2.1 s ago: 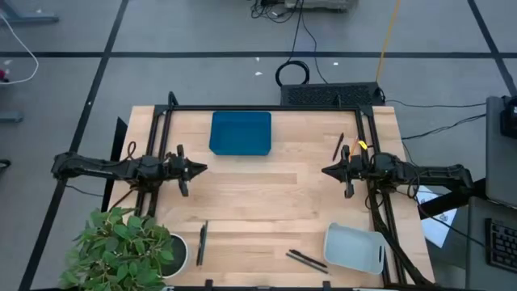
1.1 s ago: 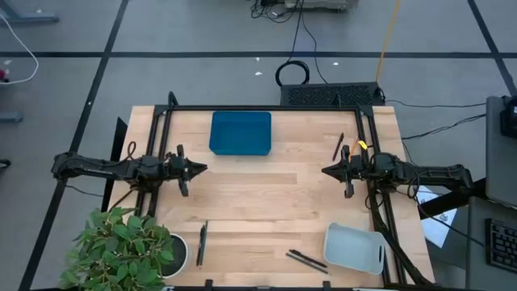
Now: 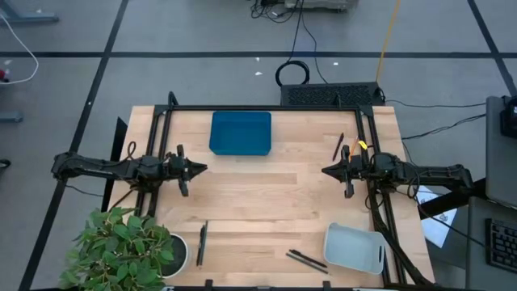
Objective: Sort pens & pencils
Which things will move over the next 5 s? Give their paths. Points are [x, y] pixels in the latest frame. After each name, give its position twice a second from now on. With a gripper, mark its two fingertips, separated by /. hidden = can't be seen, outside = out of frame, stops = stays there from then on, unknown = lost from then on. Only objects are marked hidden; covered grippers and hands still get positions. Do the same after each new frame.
robot's left gripper: [208, 167]/[208, 169] [208, 167]/[208, 169] [208, 167]/[208, 169] [200, 146]/[200, 147] [220, 148]/[220, 148] [218, 148]/[218, 148] [215, 132]/[215, 132] [217, 137]/[217, 137] [217, 138]/[217, 138] [217, 141]/[217, 142] [217, 142]/[218, 142]
robot's right gripper: [321, 173]/[321, 173] [321, 173]/[321, 173] [321, 173]/[321, 173] [321, 173]/[321, 173] [321, 173]/[321, 173] [323, 169]/[323, 169] [330, 126]/[330, 126] [332, 141]/[340, 139] [331, 148]/[341, 148] [335, 146]/[340, 146] [337, 148]/[341, 148]

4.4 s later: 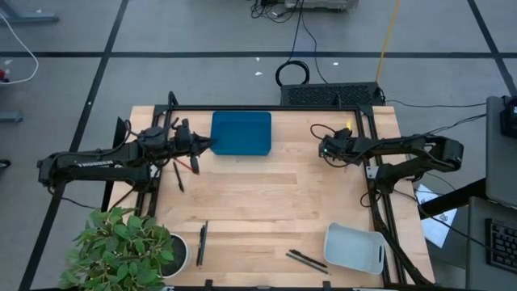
black pen: [338, 147] hidden hidden [310, 133] [295, 141] [277, 151] [258, 161] [256, 161] [254, 161] [253, 159] [251, 157]
robot's left gripper: [217, 141]/[217, 141] [217, 142]/[218, 143] [217, 141]/[218, 143] [217, 143]/[218, 144] [234, 145]/[234, 150] [235, 144]/[236, 158] [246, 150]/[247, 164] [254, 154]/[255, 168] [256, 156]/[257, 164] stops
robot's right gripper: [334, 147]/[340, 147] [337, 148]/[341, 148] [339, 149]/[340, 149] [317, 135]/[318, 135] [293, 143]/[293, 142] [284, 149]/[284, 148] [257, 161]/[257, 160] [255, 162]/[255, 161] [255, 162]/[255, 161] [256, 162]/[256, 161] [256, 165]/[257, 153]

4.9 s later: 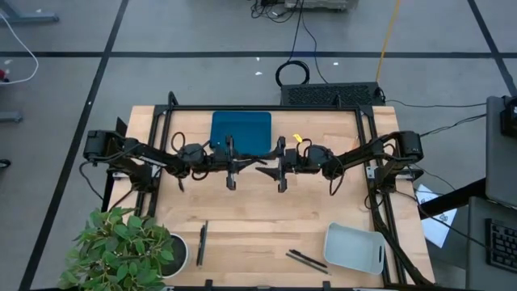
black pen: [253, 158] [245, 154] hidden hidden hidden hidden [242, 136] stops
robot's left gripper: [257, 159]/[257, 161] [250, 152]/[251, 154] [238, 142]/[238, 144] [238, 127]/[239, 128] [238, 125]/[241, 129] [236, 123]/[241, 131] [242, 132]/[245, 141] [221, 144]/[223, 152] [221, 143]/[223, 151] [219, 144]/[223, 150] [186, 166]/[192, 169]
robot's right gripper: [256, 166]/[256, 156] [277, 161]/[279, 145] [303, 155]/[306, 141] [303, 156]/[305, 141] [302, 156]/[304, 142] [302, 156]/[304, 142] [301, 158]/[303, 143] [301, 154]/[304, 140] [287, 160]/[291, 146] [281, 159]/[284, 145] [281, 155]/[285, 142]

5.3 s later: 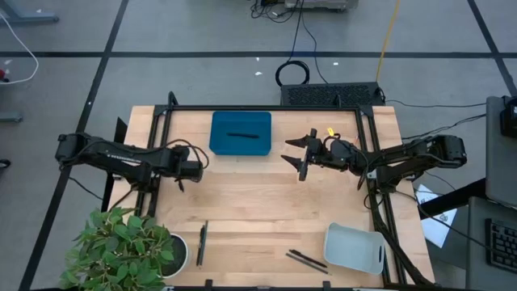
robot's left gripper: [179, 167]/[187, 169] [180, 176]/[187, 178] [178, 180]/[185, 182] [186, 179]/[193, 183] [190, 181]/[195, 187] [179, 185]/[179, 192] [178, 179]/[179, 187] [182, 180]/[184, 187] [186, 177]/[187, 185] [194, 175]/[195, 183] [208, 178]/[207, 186]

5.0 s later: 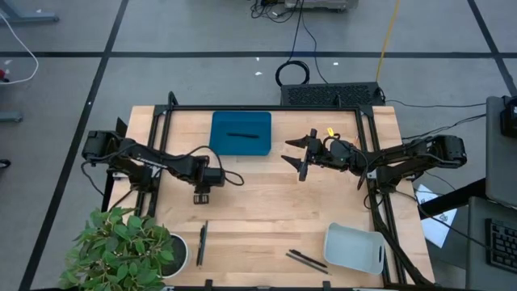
black pen: hidden hidden hidden hidden hidden [234, 173] [250, 161] [246, 154] [246, 152] hidden hidden
robot's left gripper: [208, 178]/[207, 186] [210, 174]/[209, 182] [207, 173]/[207, 181] [208, 175]/[207, 182] [208, 179]/[208, 180] [230, 176]/[230, 177] [256, 157]/[256, 158] [247, 154]/[247, 155] [246, 145]/[247, 145] [235, 127]/[236, 127] [234, 130]/[237, 133]
robot's right gripper: [281, 155]/[285, 142] [281, 155]/[285, 142] [281, 155]/[285, 142] [281, 156]/[285, 143] [281, 156]/[285, 143] [281, 156]/[285, 143] [281, 158]/[285, 145] [282, 174]/[281, 159] stops

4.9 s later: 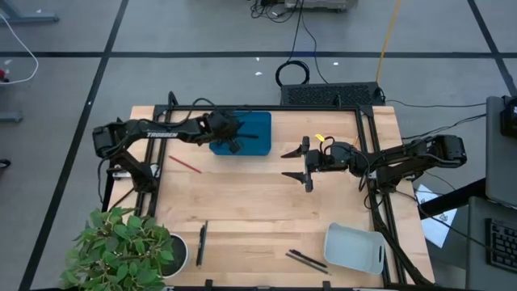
robot's left gripper: [234, 130]/[236, 133] [235, 128]/[240, 135] [245, 147]/[247, 155] [239, 156]/[240, 163] stops
robot's right gripper: [282, 172]/[281, 157] [282, 172]/[281, 157] [281, 172]/[281, 157] [282, 172]/[281, 157] [280, 186]/[279, 172] [293, 223]/[293, 209] [295, 246]/[294, 230] [300, 256]/[300, 241] [301, 257]/[302, 242] [301, 250]/[301, 235] [297, 243]/[297, 228]

